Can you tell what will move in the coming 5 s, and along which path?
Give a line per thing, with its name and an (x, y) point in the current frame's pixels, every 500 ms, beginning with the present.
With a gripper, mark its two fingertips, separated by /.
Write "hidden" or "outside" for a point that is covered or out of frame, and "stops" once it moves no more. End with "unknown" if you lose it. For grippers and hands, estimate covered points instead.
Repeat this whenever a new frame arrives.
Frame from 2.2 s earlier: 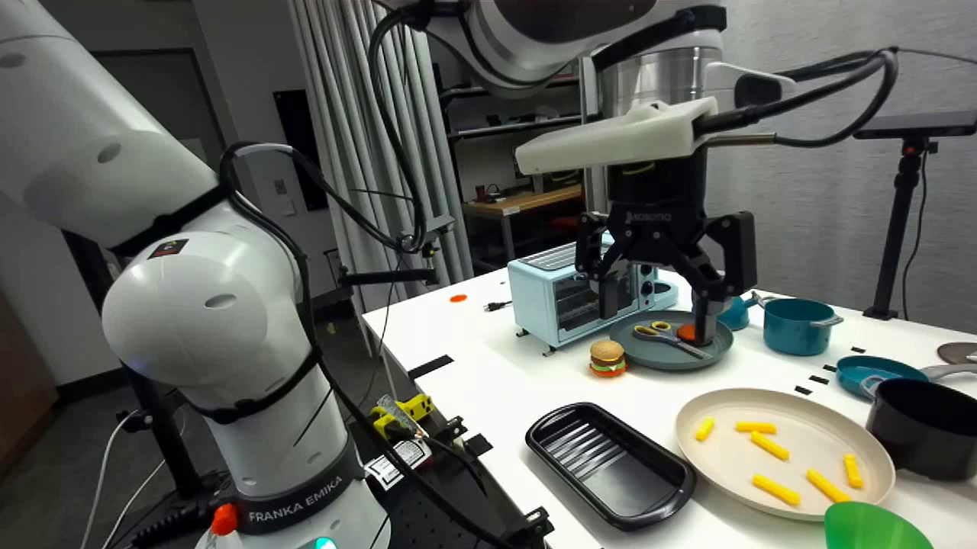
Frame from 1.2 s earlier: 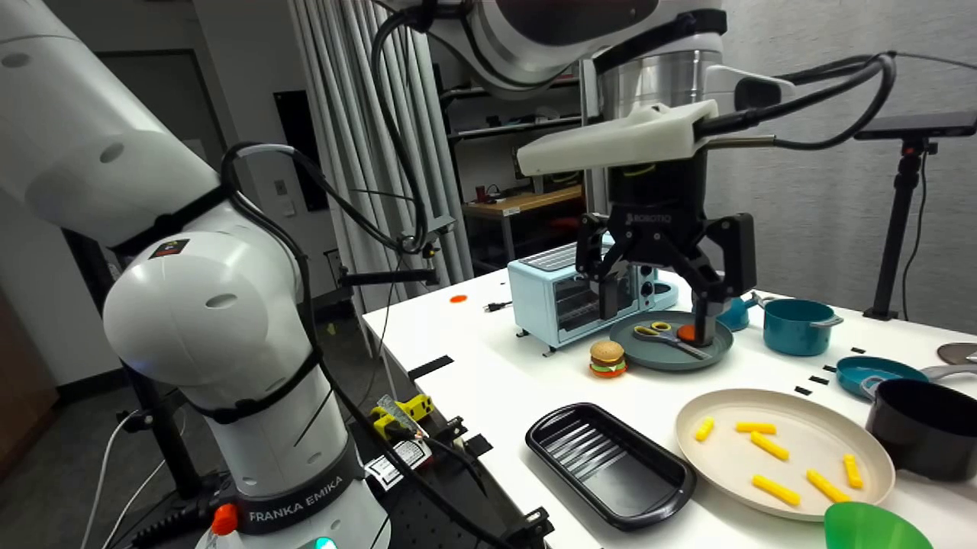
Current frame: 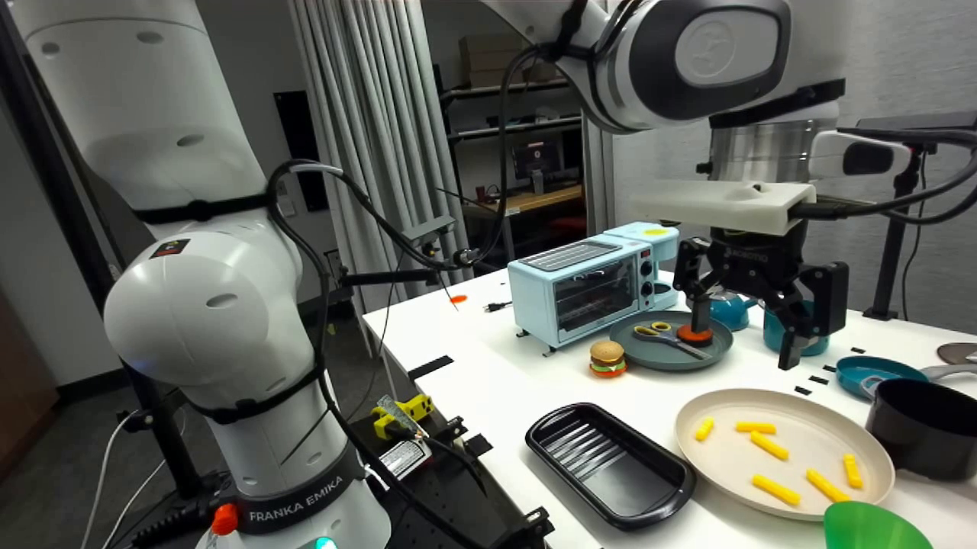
gripper: (787, 367)/(704, 334) (781, 366)/(700, 335) (764, 375)/(700, 342) (782, 381)/(731, 346) (789, 386)/(740, 351) (781, 407)/(740, 370) (780, 429)/(749, 393) (787, 432)/(759, 398) (787, 436)/(760, 401) (770, 440)/(743, 407) (769, 451)/(742, 417)

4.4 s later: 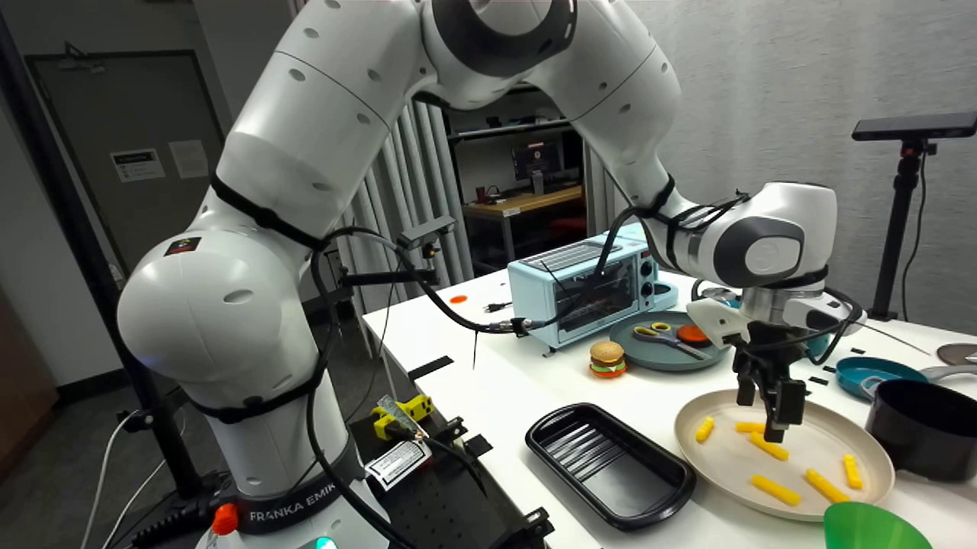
yellow toy fry: (769, 445) (769, 445) (769, 445) (769, 445) (769, 445) (769, 445) (767, 445) (757, 442) (733, 431) (728, 430) (724, 429)
gripper: (773, 440)/(746, 406) (769, 449)/(742, 415) (773, 457)/(746, 423) (789, 460)/(761, 425) (789, 460)/(761, 425) (785, 459)/(758, 424) (778, 459)/(754, 427) (771, 456)/(762, 442) (768, 449)/(766, 445) (767, 450)/(764, 445) (769, 459)/(752, 434)

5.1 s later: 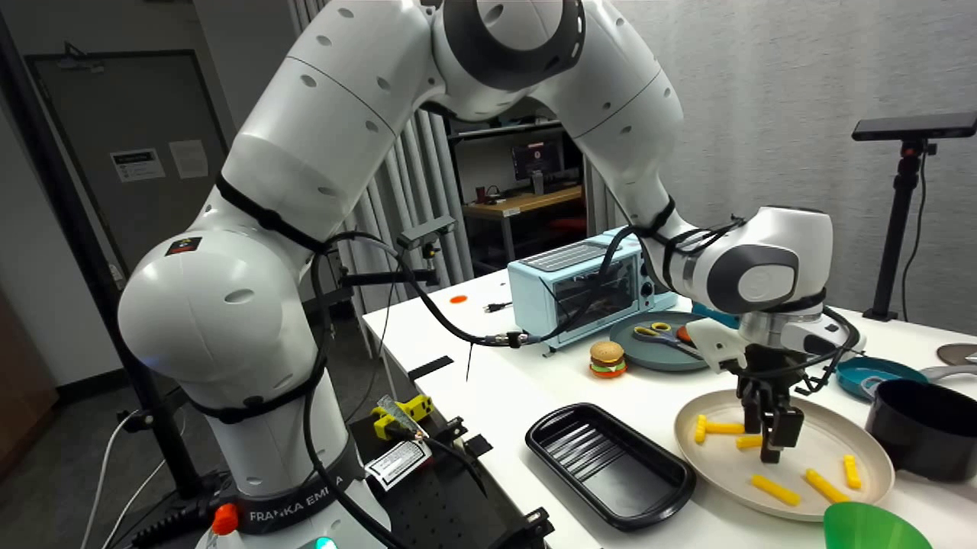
yellow toy fry: (754, 442) (755, 444) (760, 448) (776, 450) (808, 471) (846, 500) (876, 509) (892, 506) hidden hidden hidden
gripper: (769, 459)/(752, 434) (763, 450)/(758, 442) (764, 453)/(761, 448) (785, 455)/(780, 450) (815, 479)/(811, 471) (857, 516)/(852, 508) (890, 521)/(884, 511) (912, 528)/(893, 501) (893, 507)/(849, 454) (836, 459)/(795, 416) (830, 462)/(778, 419)

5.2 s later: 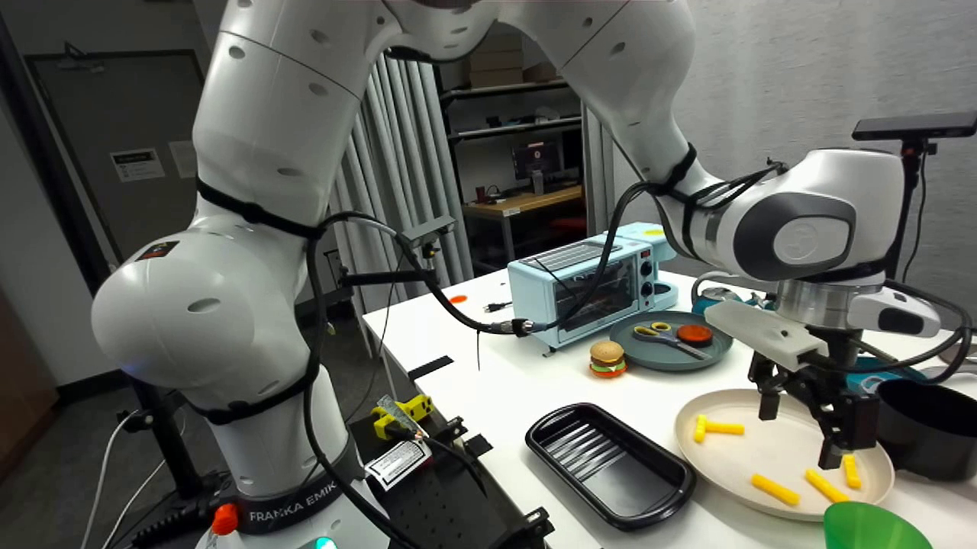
yellow toy fry: (724, 429) (724, 429) (724, 429) (724, 429) (724, 429) (724, 429) (724, 429) (726, 430) (740, 436) (758, 441) (786, 445)
gripper: (827, 466)/(770, 422) (829, 479)/(765, 435) (813, 475)/(750, 434) (799, 470)/(737, 431) (785, 453)/(731, 416) (763, 443)/(718, 409) (749, 442)/(715, 414) (746, 448)/(721, 427) (742, 442)/(737, 437) (761, 444)/(755, 439) (790, 452)/(783, 446)

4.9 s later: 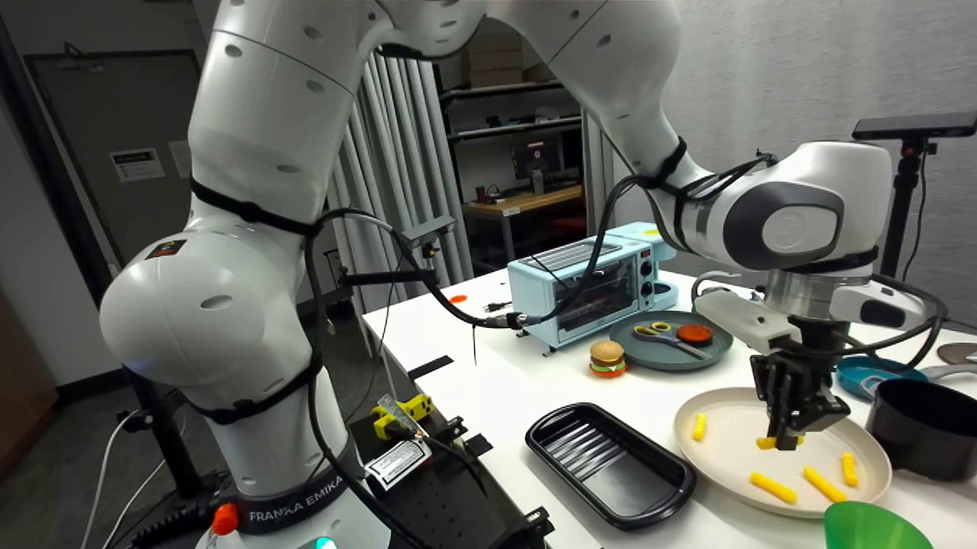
yellow toy fry: (780, 441) (827, 472) (862, 510) (864, 546) hidden hidden hidden hidden hidden hidden hidden
gripper: (785, 449)/(778, 443) (837, 484)/(830, 476) (867, 509)/(858, 499) (886, 520)/(842, 472) (864, 495)/(816, 438) (822, 470)/(810, 426) (808, 466)/(825, 434) (809, 473)/(839, 446) (812, 482)/(848, 459) (822, 491)/(861, 469) (814, 492)/(853, 469)

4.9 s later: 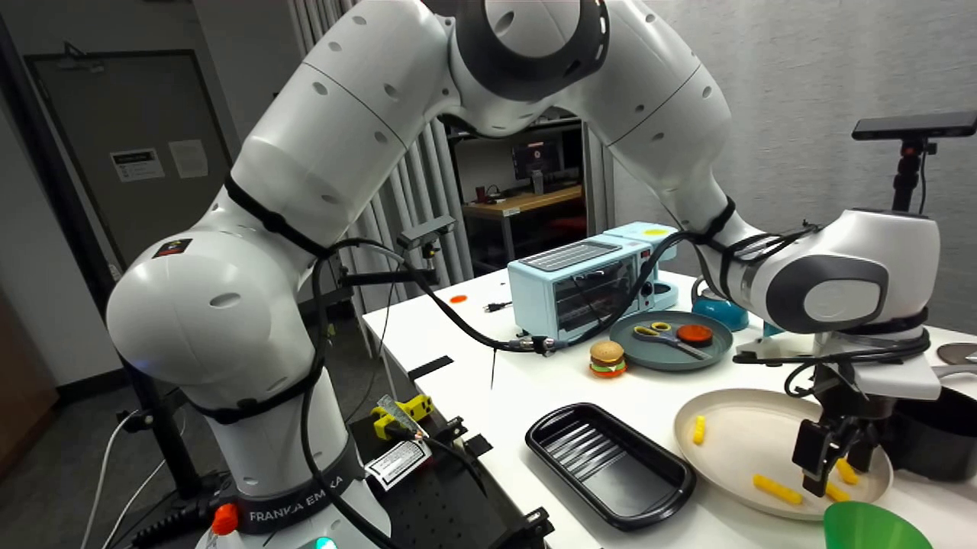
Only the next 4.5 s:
yellow toy fry: (829, 486) (832, 484) (834, 482) (836, 480) (834, 479) (826, 456) (833, 460) (841, 483) (858, 506) (870, 533)
yellow toy fry: (846, 470) (846, 472) (846, 475) (845, 477) (843, 476) (835, 453) (842, 456) (851, 477) (870, 499) hidden
gripper: (815, 492)/(855, 469) (808, 486)/(842, 464) (817, 488)/(844, 468) (833, 486)/(845, 478) (833, 485)/(844, 476) (822, 462)/(833, 453) (828, 463)/(840, 454) (831, 487)/(846, 477) (846, 511)/(864, 501) (862, 522)/(894, 507)

